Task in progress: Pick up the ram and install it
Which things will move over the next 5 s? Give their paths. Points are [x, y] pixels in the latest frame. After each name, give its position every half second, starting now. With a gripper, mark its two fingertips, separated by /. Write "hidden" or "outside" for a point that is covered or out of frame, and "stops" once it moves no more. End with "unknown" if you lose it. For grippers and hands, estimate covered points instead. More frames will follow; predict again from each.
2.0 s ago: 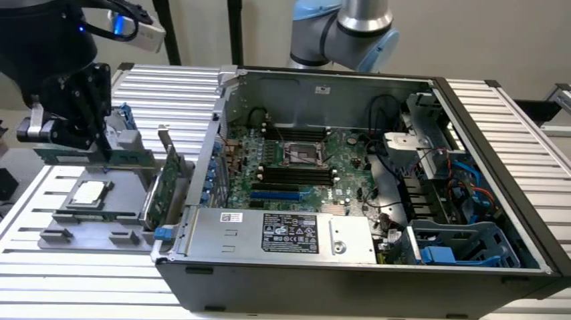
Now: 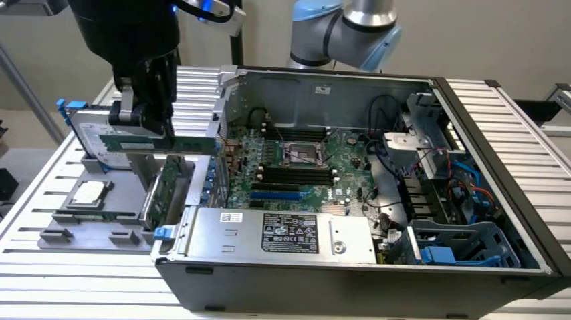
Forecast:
green RAM stick: [159, 145] [176, 143] [193, 141] [211, 139] [229, 138] [248, 137] [260, 135] [272, 134] [283, 133] [293, 131] [294, 125]
gripper: [168, 140]/[168, 140] [185, 139]/[185, 139] [202, 138]/[202, 138] [219, 136]/[219, 136] [237, 135]/[237, 135] [255, 135]/[255, 135] [272, 136]/[272, 136] [289, 137]/[289, 137] [296, 134]/[296, 134] [298, 129]/[298, 129] [299, 125]/[299, 125]

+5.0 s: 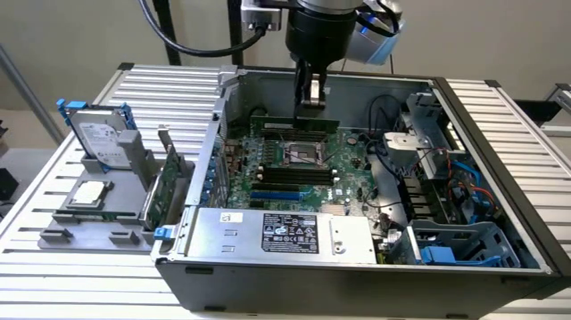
green RAM stick: [294, 125] [297, 123] [300, 123] [303, 125] [304, 127] [304, 128] [304, 130] [304, 131] [304, 133] stops
gripper: [299, 125]/[299, 125] [301, 122]/[301, 122] [304, 122]/[304, 122] [307, 125]/[307, 125] [309, 127]/[309, 127] [308, 131]/[308, 131] [308, 131]/[308, 131] [308, 131]/[308, 131] [308, 131]/[308, 131] [308, 132]/[308, 132] [307, 136]/[307, 136]

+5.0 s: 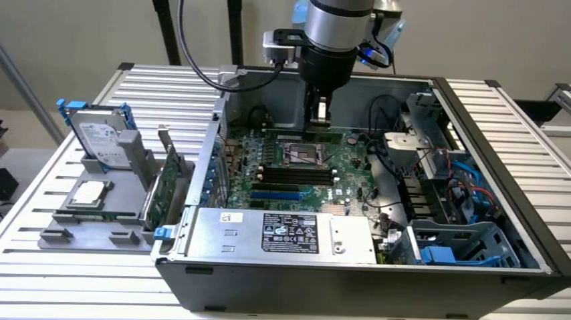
green RAM stick: [304, 136] [304, 140] [303, 144] [302, 149] [300, 157] [299, 164] [298, 166] [298, 168] stops
gripper: [307, 136]/[307, 136] [307, 140]/[307, 140] [306, 144]/[306, 144] [305, 149]/[305, 149] [305, 157]/[305, 157] [302, 162]/[302, 162] [301, 165]/[301, 165] [302, 167]/[302, 167] stops

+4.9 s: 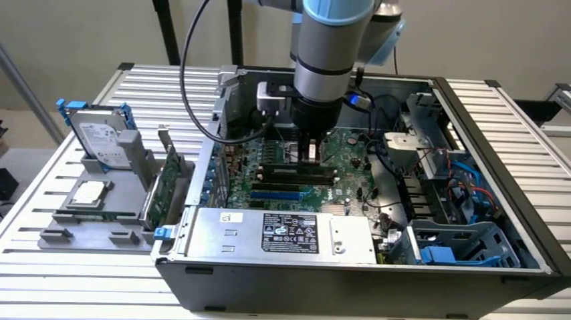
gripper: [302, 171]/[302, 171] [302, 172]/[302, 172] [302, 172]/[302, 172] [302, 173]/[302, 173] [302, 173]/[302, 173] [302, 174]/[302, 174] [302, 174]/[302, 174] [302, 175]/[302, 175] [302, 175]/[302, 175] [302, 155]/[304, 189] [302, 151]/[304, 185]

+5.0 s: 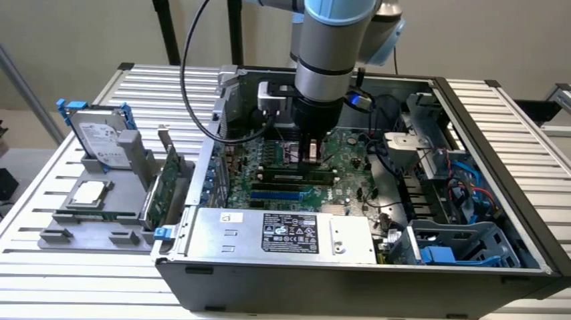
gripper: [302, 151]/[304, 185] [303, 166]/[303, 166] [302, 166]/[302, 166] [302, 166]/[302, 166] [302, 166]/[302, 166] [302, 166]/[302, 166] [301, 167]/[301, 167] [300, 170]/[300, 170] [300, 172]/[300, 172] [299, 174]/[299, 174] [300, 167]/[300, 167]

